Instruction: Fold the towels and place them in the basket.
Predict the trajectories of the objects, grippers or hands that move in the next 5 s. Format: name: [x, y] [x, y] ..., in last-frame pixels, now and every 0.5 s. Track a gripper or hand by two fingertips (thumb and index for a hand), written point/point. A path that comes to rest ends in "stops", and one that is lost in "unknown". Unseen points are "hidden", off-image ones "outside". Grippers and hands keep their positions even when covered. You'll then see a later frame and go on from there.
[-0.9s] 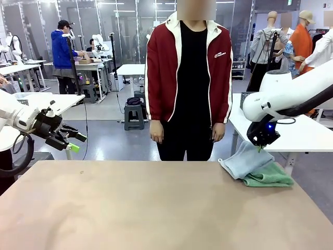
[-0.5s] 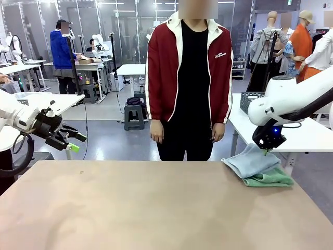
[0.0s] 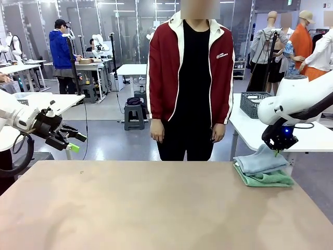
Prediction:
light blue towel: [261, 161] [261, 164] [261, 164] [261, 164] [261, 164] [261, 164] [261, 164] [261, 164] [257, 158] [253, 151] [244, 136]
green towel: [264, 175] [264, 175] [264, 175] [264, 175] [264, 175] [264, 175] [264, 175] [264, 175] [262, 168] [260, 160] [252, 143]
hand on the left: [163, 138]/[161, 143] [165, 137]/[162, 142] [168, 137]/[166, 141] [173, 137]/[171, 142] [169, 139]/[167, 144] [163, 143]/[160, 148] [162, 146]/[160, 151] [163, 150]/[161, 155] [164, 152]/[161, 156] [164, 152]/[162, 157] [165, 156]/[163, 161]
hand on the right: [212, 139]/[213, 143] [214, 140]/[215, 144] [217, 141]/[218, 144] [220, 141]/[220, 144] [219, 141]/[220, 144] [217, 141]/[218, 145] [230, 140]/[231, 145] [247, 140]/[248, 146] [251, 139]/[255, 143] [253, 138]/[259, 139] [250, 127]/[257, 125]
robot's right gripper: [278, 156]/[276, 156] [283, 156]/[270, 156] [296, 136]/[278, 135] [317, 102]/[295, 97] [322, 96]/[299, 90] stops

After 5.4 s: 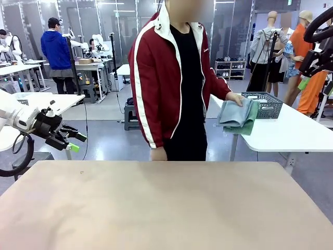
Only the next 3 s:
light blue towel: [234, 113] [250, 97] [262, 92] [262, 102] stops
green towel: [241, 118] [255, 101] [263, 98] [262, 108] stops
hand on the left: [166, 163]/[163, 168] [189, 156]/[185, 161] [206, 143]/[203, 147] [206, 139]/[211, 141] [217, 137]/[221, 139] [224, 137]/[228, 138] [223, 139]/[226, 140]
hand on the right: [242, 106]/[246, 102] [253, 89]/[253, 90] [259, 86]/[258, 90] [261, 97]/[262, 101] [257, 93]/[257, 96] [244, 92]/[244, 94] [237, 98]/[235, 100]

